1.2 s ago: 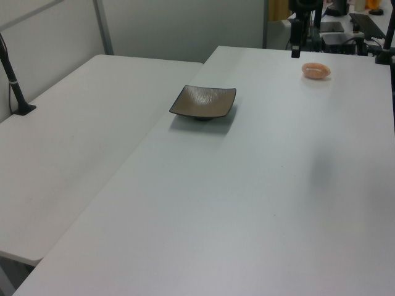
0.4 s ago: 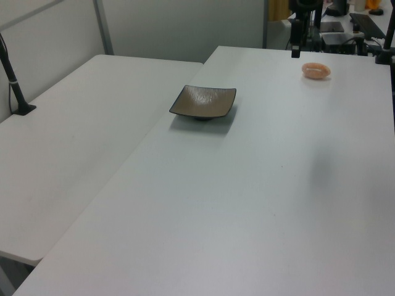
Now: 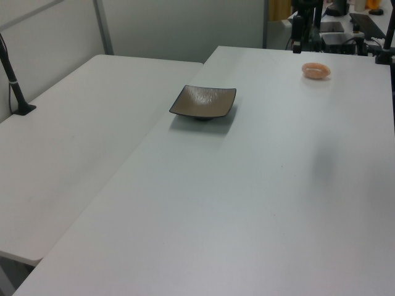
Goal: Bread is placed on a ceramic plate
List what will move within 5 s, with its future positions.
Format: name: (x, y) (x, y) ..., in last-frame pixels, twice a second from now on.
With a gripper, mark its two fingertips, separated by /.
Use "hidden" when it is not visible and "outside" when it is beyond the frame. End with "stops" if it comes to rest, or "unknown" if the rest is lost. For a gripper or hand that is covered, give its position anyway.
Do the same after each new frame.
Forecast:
orange bread roll: (316, 71) (316, 71) (316, 71) (316, 71) (316, 71) (316, 71) (316, 71) (315, 70) (310, 67) (286, 61) (254, 61)
gripper: (304, 42)/(296, 53) (303, 26)/(292, 38) (307, 24)/(297, 39) (309, 38)/(301, 55) (309, 54)/(303, 72) (313, 61)/(308, 79) (310, 64)/(307, 74) (309, 68)/(308, 72) (305, 65)/(304, 67) (281, 59)/(280, 62) (247, 55)/(246, 58)

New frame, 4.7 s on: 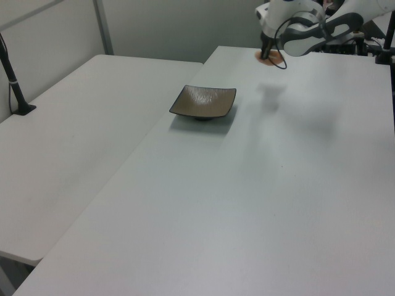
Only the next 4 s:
orange bread roll: (269, 57) (238, 65) (216, 77) (209, 95) (205, 102) stops
gripper: (264, 55)/(263, 58) (232, 59)/(232, 62) (211, 69)/(210, 79) (210, 63)/(208, 85) (218, 63)/(215, 83) (234, 63)/(228, 81) (257, 65)/(250, 78) (281, 53)/(274, 65) (295, 57)/(289, 68)

